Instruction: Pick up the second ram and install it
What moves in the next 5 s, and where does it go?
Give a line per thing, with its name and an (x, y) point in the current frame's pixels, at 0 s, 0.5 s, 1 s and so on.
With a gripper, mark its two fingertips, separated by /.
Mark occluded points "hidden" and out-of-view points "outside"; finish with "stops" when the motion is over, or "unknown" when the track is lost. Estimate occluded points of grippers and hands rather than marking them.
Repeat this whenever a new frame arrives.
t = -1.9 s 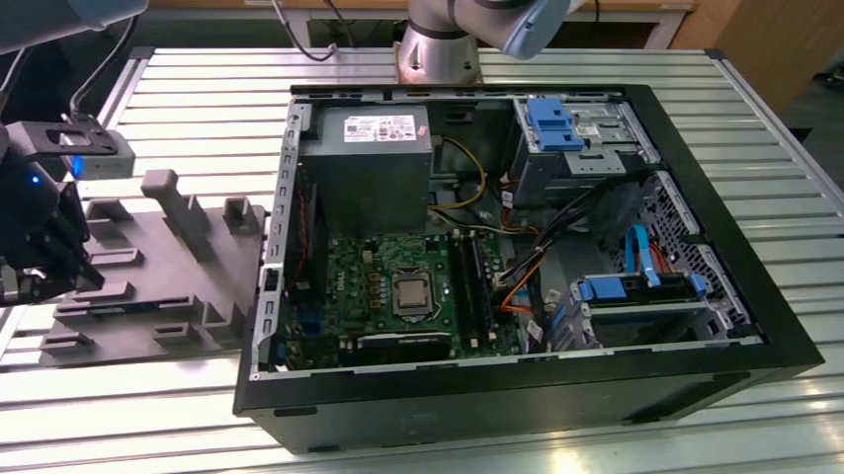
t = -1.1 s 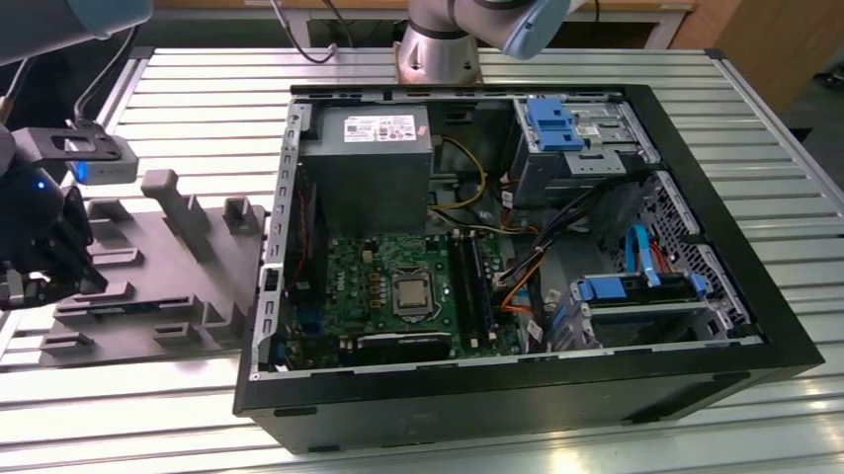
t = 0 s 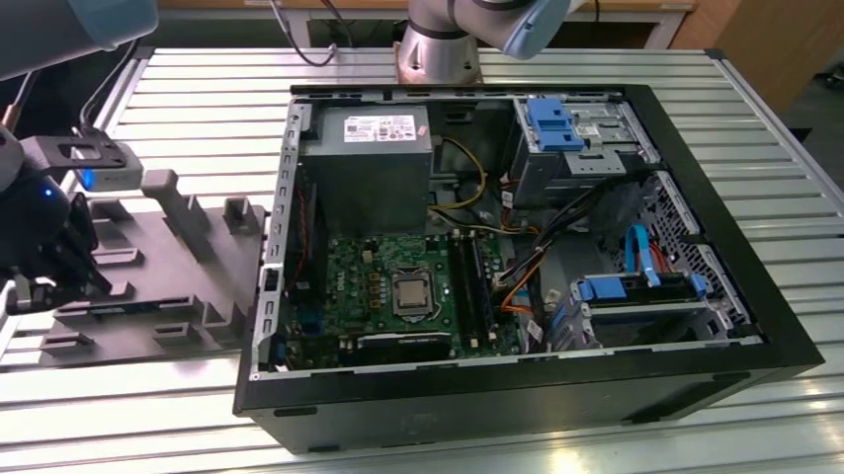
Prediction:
gripper: (105, 297)/(105, 298) (107, 299)/(107, 299) (109, 300)/(109, 301) (110, 301)/(110, 302) (112, 303)/(112, 303) (114, 304)/(113, 304) (114, 305)/(114, 305) (114, 304)/(114, 305) (116, 296)/(112, 313) stops

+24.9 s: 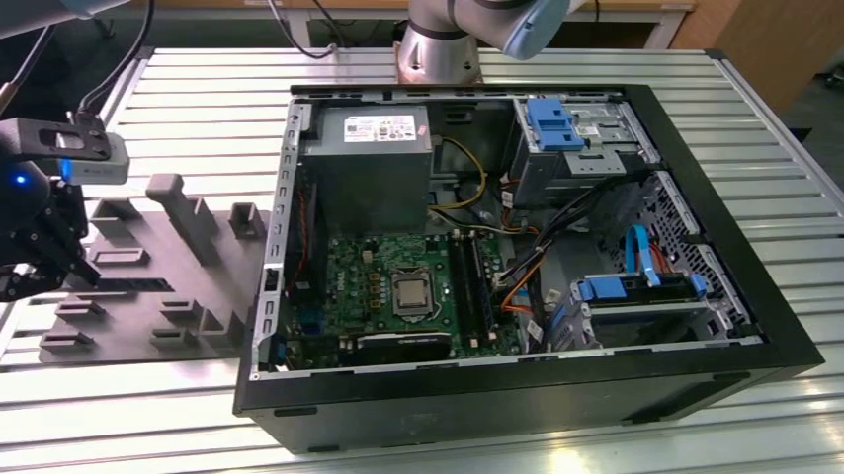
RAM stick: (103, 286) (102, 284) (101, 283) (99, 282) (98, 281) (97, 280) (96, 279) (95, 277) stops
gripper: (93, 286)/(92, 288) (92, 285)/(91, 287) (90, 284)/(90, 286) (89, 283)/(88, 284) (88, 282)/(87, 283) (86, 281)/(86, 282) (85, 279)/(84, 281) (83, 278)/(82, 280) stops

